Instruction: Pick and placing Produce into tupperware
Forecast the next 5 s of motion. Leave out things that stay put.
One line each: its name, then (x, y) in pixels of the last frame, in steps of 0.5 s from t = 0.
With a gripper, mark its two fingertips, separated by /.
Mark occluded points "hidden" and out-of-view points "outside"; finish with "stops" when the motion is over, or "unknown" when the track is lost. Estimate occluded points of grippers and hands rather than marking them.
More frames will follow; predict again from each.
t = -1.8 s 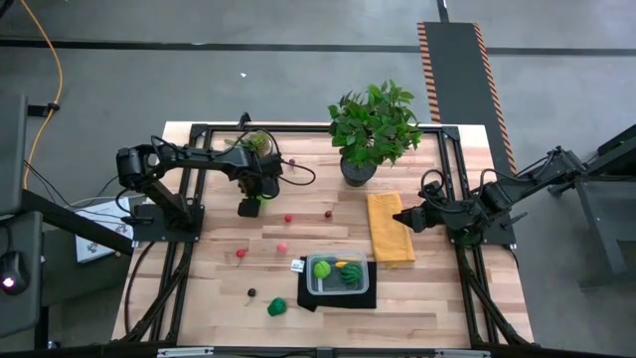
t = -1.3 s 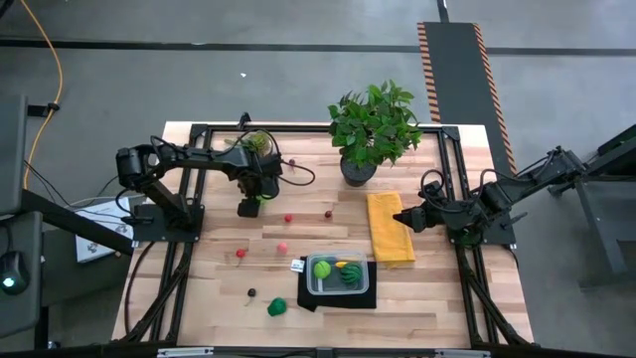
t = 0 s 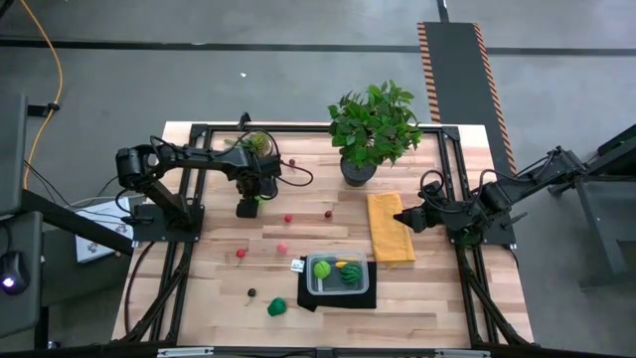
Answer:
light green toy vegetable: (263, 195) (263, 195) (263, 195) (263, 195) (263, 195) (263, 195) (263, 195) (263, 195) (264, 194) (274, 184) (284, 175)
robot's left gripper: (254, 193)/(253, 205) (254, 193)/(253, 205) (254, 192)/(253, 206) (254, 193)/(253, 205) (254, 193)/(253, 205) (254, 193)/(253, 205) (254, 193)/(253, 205) (254, 193)/(253, 206) (252, 195)/(251, 207) (269, 184)/(268, 197) (286, 170)/(285, 184)

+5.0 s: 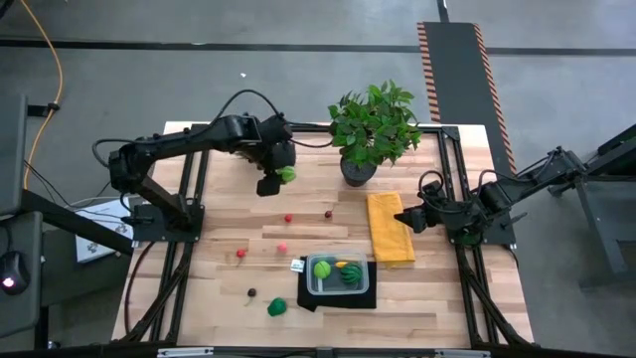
light green toy vegetable: (284, 174) (288, 185) (291, 197) (295, 210) (306, 220) (316, 227) (319, 237) (323, 247) (325, 257) (327, 264) (328, 266)
robot's left gripper: (287, 169)/(286, 183) (293, 179)/(290, 193) (294, 192)/(291, 206) (299, 207)/(295, 222) (311, 216)/(307, 232) (324, 224)/(321, 240) (325, 240)/(321, 256) (327, 247)/(322, 262) (329, 251)/(325, 265) (330, 262)/(325, 276) (331, 262)/(326, 276)

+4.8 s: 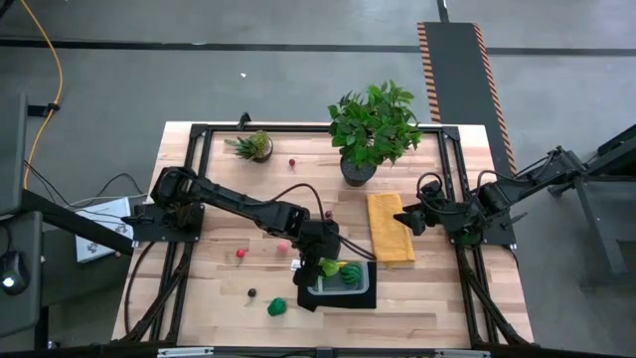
light green toy vegetable: (328, 266) (328, 266) (329, 266) (330, 266) (330, 266) (331, 276) stops
robot's left gripper: (330, 262)/(326, 276) (331, 261)/(326, 276) (330, 263)/(325, 277) (330, 263)/(326, 277) (330, 263)/(326, 277) (331, 261)/(326, 279) (330, 263)/(326, 276) (326, 266)/(324, 272) (331, 259)/(331, 259) (313, 228)/(313, 228) (283, 216)/(283, 216)

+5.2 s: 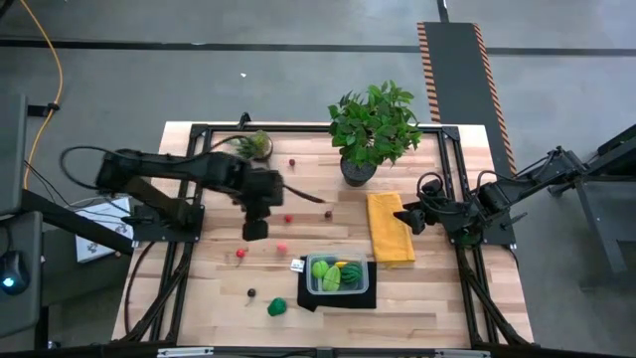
robot's left gripper: (269, 215)/(269, 215) (251, 238)/(251, 238) (248, 270)/(248, 270) (244, 285)/(244, 285) (233, 301)/(233, 301) (238, 306)/(238, 306) (247, 310)/(247, 310) (254, 314)/(254, 314) (254, 315)/(254, 315) (258, 320)/(258, 320) (261, 317)/(265, 326)
robot's right gripper: (394, 214)/(402, 207) (393, 214)/(402, 207) (393, 214)/(402, 207) (393, 213)/(401, 207) (389, 210)/(398, 205) (387, 211)/(396, 206) (387, 217)/(395, 210) (386, 222)/(393, 214) stops

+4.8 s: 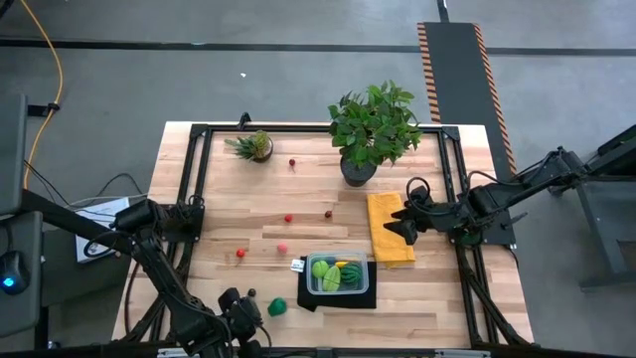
robot's left gripper: (262, 321)/(263, 323) (260, 313)/(267, 329) (266, 304)/(276, 323) (265, 302)/(276, 325) (266, 301)/(277, 323) (268, 300)/(279, 322) (273, 297)/(285, 319) (275, 295)/(286, 317) stops

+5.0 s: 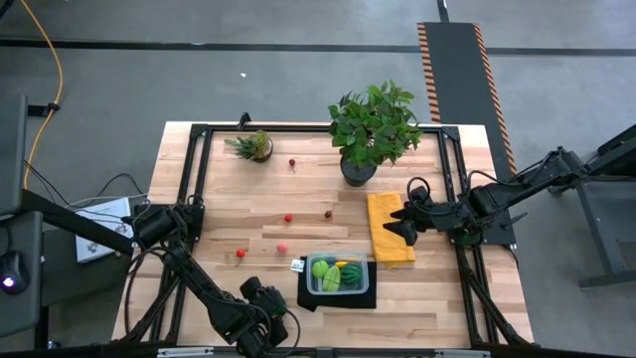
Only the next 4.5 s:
robot's left gripper: (277, 299)/(284, 312) (277, 299)/(284, 313) (277, 299)/(284, 313) (277, 299)/(284, 313) (277, 299)/(284, 313) (277, 301)/(284, 315) (278, 300)/(284, 315) (278, 295)/(285, 310) (291, 282)/(297, 298) (298, 273)/(304, 289)

